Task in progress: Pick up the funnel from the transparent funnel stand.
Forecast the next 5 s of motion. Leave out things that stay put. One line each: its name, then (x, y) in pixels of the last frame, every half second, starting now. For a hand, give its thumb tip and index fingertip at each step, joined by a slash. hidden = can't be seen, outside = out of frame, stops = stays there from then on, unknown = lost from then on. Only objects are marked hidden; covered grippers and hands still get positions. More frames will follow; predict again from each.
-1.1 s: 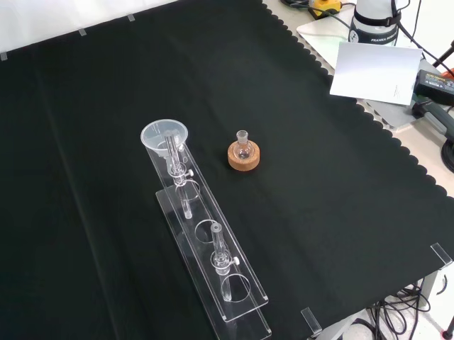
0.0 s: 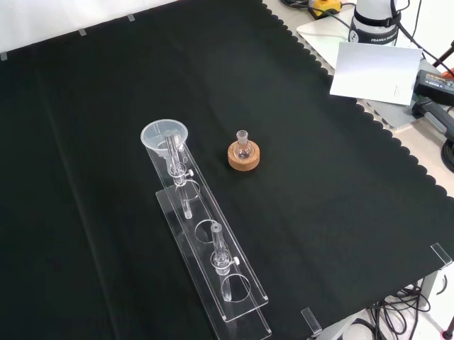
white five-fingered robot hand: outside outside (187, 33)/(126, 19) (194, 57)/(127, 43) (193, 84)/(125, 76) (195, 110)/(125, 108) (205, 120)/(130, 119) (206, 130)/(132, 131) (205, 138)/(132, 139) (204, 145)/(132, 147) (201, 147)/(131, 149)

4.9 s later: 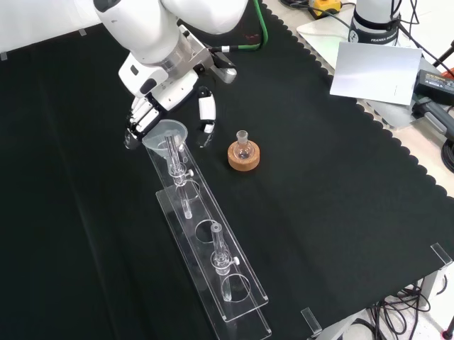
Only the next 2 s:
translucent plastic funnel: (166, 143) (165, 143) (170, 141) (171, 124) (184, 95)
white five-fingered robot hand: (202, 147)/(131, 148) (196, 150)/(128, 153) (193, 148)/(132, 149) (191, 133)/(131, 127) (204, 106)/(142, 94)

